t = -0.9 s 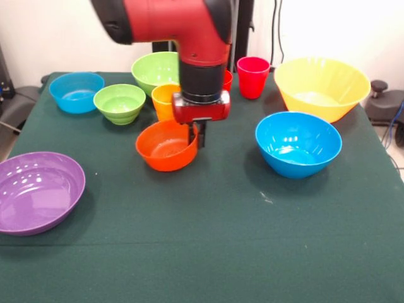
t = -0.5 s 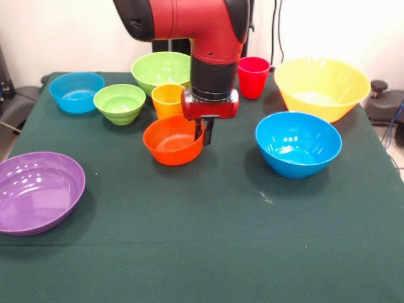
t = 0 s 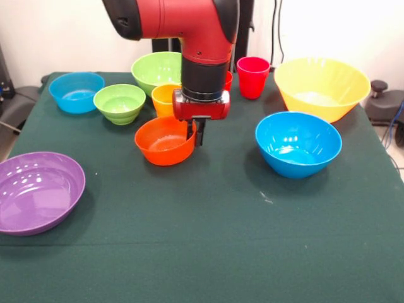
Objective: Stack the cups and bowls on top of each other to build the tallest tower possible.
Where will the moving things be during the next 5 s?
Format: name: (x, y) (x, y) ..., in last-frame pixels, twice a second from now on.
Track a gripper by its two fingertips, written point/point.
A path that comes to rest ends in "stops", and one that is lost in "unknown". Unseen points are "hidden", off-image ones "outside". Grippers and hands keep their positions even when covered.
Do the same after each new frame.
orange bowl: (165, 140) (165, 141) (189, 141) (203, 144) (199, 152) (199, 165) (198, 179) stops
gripper: (198, 145)/(198, 145) (193, 147)/(193, 147) (211, 145)/(211, 145) (235, 147)/(235, 147) (233, 154)/(233, 154) (230, 169)/(230, 169) (233, 176)/(233, 176) (238, 174)/(215, 173) (232, 167)/(209, 164) (220, 135)/(196, 132) (200, 97)/(175, 92)

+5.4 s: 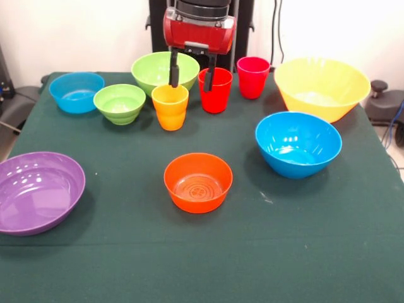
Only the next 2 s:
gripper: (205, 91)/(180, 87) (223, 91)/(198, 88) (232, 94)/(207, 91) (228, 93)/(204, 89) (217, 89)/(193, 85)

